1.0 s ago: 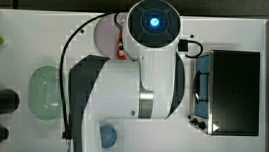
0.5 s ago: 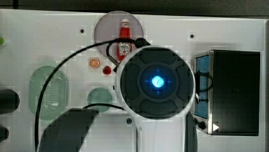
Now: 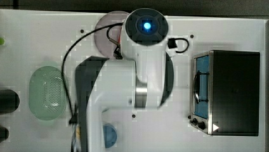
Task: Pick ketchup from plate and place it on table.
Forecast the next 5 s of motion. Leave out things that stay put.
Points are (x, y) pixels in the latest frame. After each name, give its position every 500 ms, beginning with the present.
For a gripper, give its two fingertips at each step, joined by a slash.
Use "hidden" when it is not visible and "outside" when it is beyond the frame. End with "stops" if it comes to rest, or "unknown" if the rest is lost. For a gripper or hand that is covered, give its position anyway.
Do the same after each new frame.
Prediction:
red ketchup bottle: (124, 41) (124, 41) hidden hidden (122, 39) (120, 39) (121, 37) (127, 28) (136, 14) (140, 29) (140, 57)
gripper: (146, 72)/(124, 60) (140, 72)/(121, 67) (135, 59)/(115, 57) (135, 49)/(117, 48) (136, 51)/(120, 50) (134, 51)/(118, 50) (131, 48)/(119, 47) (135, 49)/(122, 48) (144, 41)/(128, 38) (158, 63)/(141, 57) (151, 85)/(137, 80)

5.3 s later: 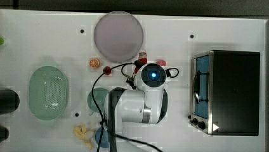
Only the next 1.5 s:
gripper: (148, 90)/(135, 85) (149, 91)/(136, 85) (151, 90)/(134, 83) (155, 69)/(136, 58)

